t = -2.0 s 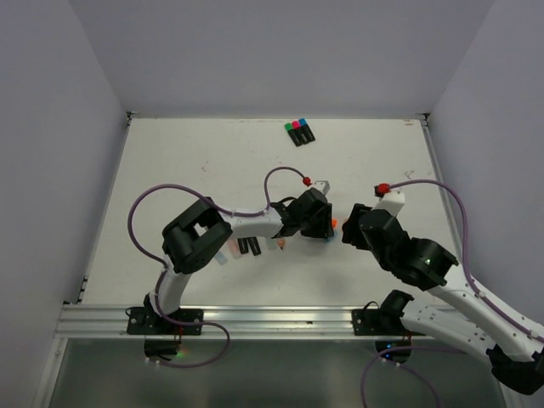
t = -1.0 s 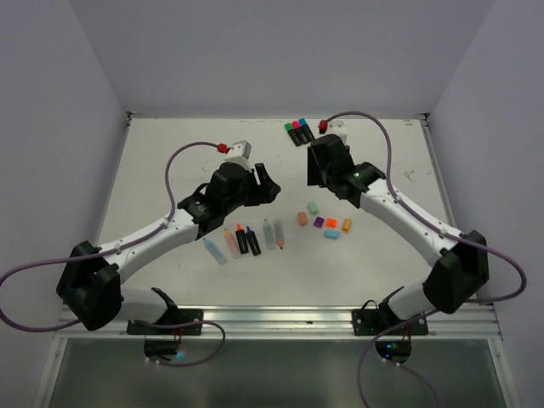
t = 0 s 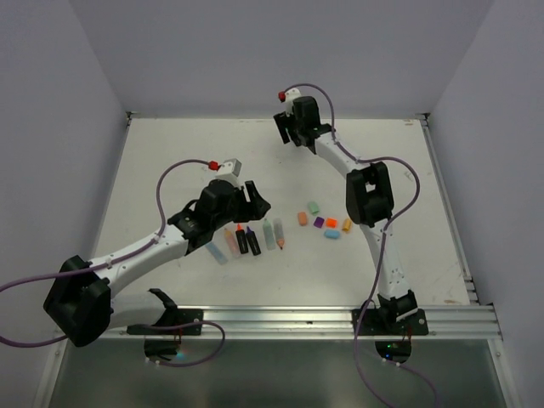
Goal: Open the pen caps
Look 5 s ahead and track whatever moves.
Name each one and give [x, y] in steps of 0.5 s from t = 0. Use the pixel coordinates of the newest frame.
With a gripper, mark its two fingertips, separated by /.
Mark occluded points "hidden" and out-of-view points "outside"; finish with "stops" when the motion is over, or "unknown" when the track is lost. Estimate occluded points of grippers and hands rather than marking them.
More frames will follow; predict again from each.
black highlighter with green tip: [294, 136] [294, 136] [294, 136] [294, 136] hidden hidden [282, 155] [270, 173] [271, 190] [273, 204] [271, 210]
bright green cap: hidden hidden hidden hidden hidden hidden [277, 145] [264, 162] [264, 178] [264, 191] [264, 198]
robot's left gripper: [251, 206]/[268, 205] [254, 208]/[271, 206] [254, 208]/[271, 206] [254, 208]/[271, 206] [254, 206]/[270, 204] [252, 205]/[269, 204] [239, 199]/[255, 196] [250, 196]/[264, 192] [252, 201]/[265, 197] [256, 200]/[269, 195] [261, 199]/[272, 194]
robot's right gripper: [284, 133]/[302, 125] [280, 142]/[297, 132] [282, 145]/[298, 136] [281, 147]/[295, 140] [282, 145]/[295, 140] [287, 143]/[290, 142] [287, 161]/[291, 160] [265, 198]/[269, 195] [275, 200]/[279, 198] [276, 213]/[280, 210] [276, 220]/[280, 217]

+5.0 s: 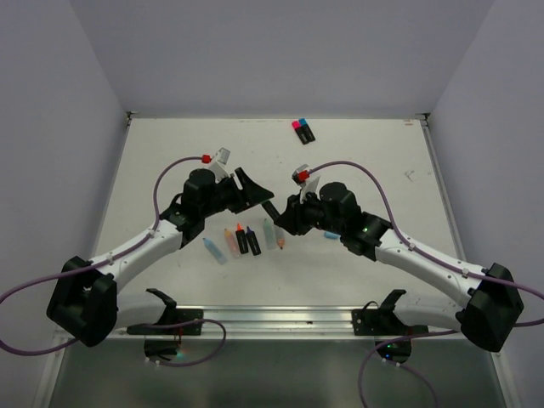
black highlighter with green tip: [271, 210] [270, 210] [271, 211] [269, 210] [258, 210] [247, 208] [264, 238] stops
bright green cap: [264, 198] [264, 199] [264, 200] [263, 199] [251, 199] [238, 198] [202, 170] [199, 175] [208, 188] [217, 194] [237, 202]
robot's left gripper: [262, 198]/[272, 194] [267, 195]/[270, 193] [269, 195]/[271, 195] [267, 195]/[269, 194] [250, 191]/[252, 190] [237, 190]/[239, 189] [192, 160]/[194, 158] [196, 170]/[199, 169] [208, 183]/[211, 182] [219, 189]/[222, 188] [238, 196]/[240, 196]
robot's right gripper: [276, 220]/[280, 217] [275, 221]/[279, 218] [272, 223]/[279, 217] [267, 220]/[271, 217] [254, 221]/[259, 217] [245, 222]/[250, 218] [266, 256]/[271, 252] [261, 239]/[267, 236] [262, 243]/[268, 240] [255, 244]/[267, 238] [261, 232]/[274, 225]

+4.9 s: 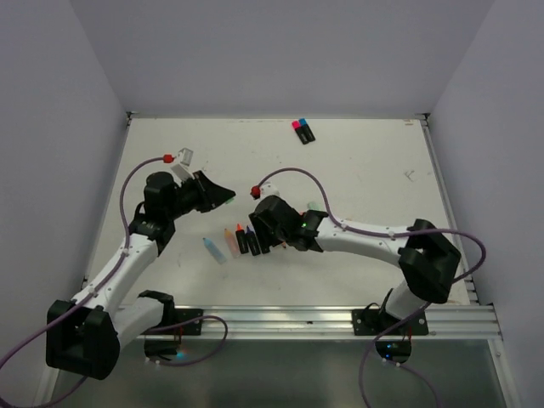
bright green cap: [229, 199] [258, 209] hidden [323, 231] [316, 234] stops
robot's left gripper: [231, 193]/[234, 193] [285, 202]/[287, 201] [327, 225]/[330, 225] [320, 226]/[329, 226] [316, 218]/[333, 220] [267, 169]/[288, 167] [254, 179]/[276, 178] [254, 178]/[275, 177] [253, 183]/[274, 182] stops
robot's right gripper: [259, 238]/[272, 231] [305, 217]/[321, 215] [347, 219]/[363, 221] [347, 221]/[364, 222] [344, 216]/[360, 218] [316, 156]/[339, 157] [296, 126]/[320, 121] [290, 132]/[311, 125] [289, 133]/[310, 126] [288, 141]/[309, 133] [291, 137]/[312, 130]

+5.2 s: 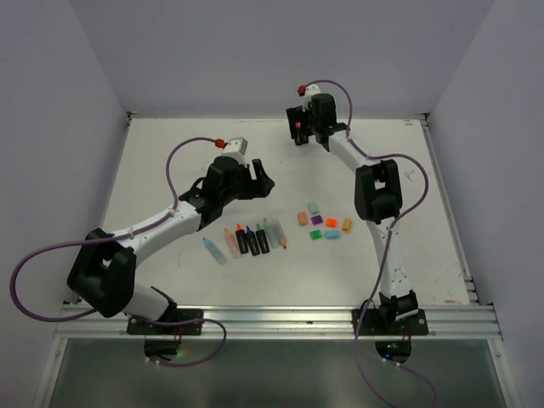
black highlighter with pink cap: [298, 133] [298, 133] [298, 133] hidden hidden hidden hidden hidden [294, 140] [292, 161] [289, 179]
robot's left gripper: [252, 183]/[272, 183] [251, 182]/[271, 181] [251, 182]/[272, 181] [250, 181]/[271, 180] [249, 182]/[270, 181] [248, 181]/[269, 180] [246, 184]/[267, 183] [244, 183]/[265, 183] [242, 186]/[263, 185] [245, 190]/[264, 187] [260, 193]/[275, 188]
robot's right gripper: [291, 130]/[312, 122] [279, 129]/[300, 121] [279, 135]/[299, 127] [279, 142]/[299, 136] [279, 142]/[298, 138] [280, 140]/[298, 138] [288, 141]/[300, 141] [291, 142]/[297, 141] [292, 147]/[298, 147] [296, 176]/[301, 175] [285, 196]/[290, 194]

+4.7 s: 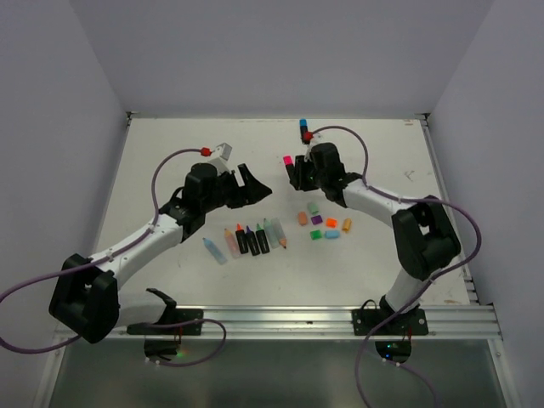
black highlighter with pink cap: [291, 169] [287, 188] [283, 207] [279, 213] [276, 217] [277, 217] [276, 215] [275, 214] [274, 215] [270, 215] [260, 215]
robot's left gripper: [253, 194]/[270, 190] [261, 196]/[276, 190] [261, 199]/[275, 193] [267, 203]/[278, 196] [273, 204]/[279, 199] [278, 203]/[278, 202] [276, 206]/[277, 205] [272, 207]/[278, 202] [273, 204]/[275, 203] [265, 203]/[267, 202] [254, 200]/[256, 199]
robot's right gripper: [292, 181]/[297, 180] [285, 205]/[290, 203] [286, 220]/[291, 217] [282, 225]/[287, 222] [278, 227]/[284, 224] [279, 227]/[284, 224] [272, 225]/[280, 220] [270, 222]/[275, 219] [270, 222]/[275, 219] [264, 225]/[269, 222] [256, 223]/[262, 220]

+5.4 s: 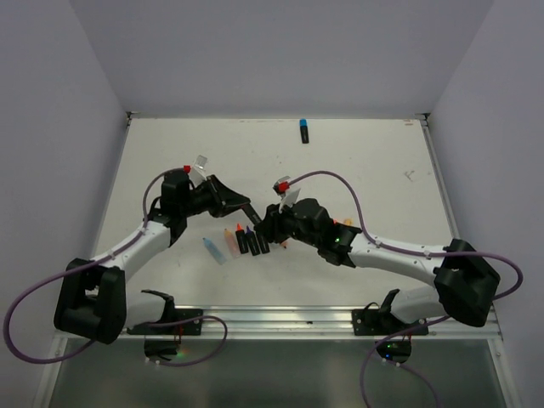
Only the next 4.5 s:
black highlighter with pink cap: [252, 214] [228, 189] [239, 204] [245, 210] [245, 216] [247, 219] [248, 218] [247, 215] [249, 219] [256, 239]
robot's left gripper: [245, 199]/[246, 197] [217, 175]/[218, 173] [235, 192]/[236, 191] [244, 199]/[245, 199] [241, 201]/[247, 197] [243, 201]/[245, 199] [243, 201]/[245, 199] [243, 200]/[245, 199] [238, 191]/[240, 190] [206, 157]/[206, 157]
robot's right gripper: [255, 229]/[261, 226] [263, 260]/[277, 248] [244, 234]/[267, 215] [246, 223]/[253, 216] [243, 224]/[248, 220] [246, 229]/[251, 225] [246, 228]/[251, 224] [246, 227]/[252, 223] [243, 223]/[249, 219] [258, 254]/[263, 250]

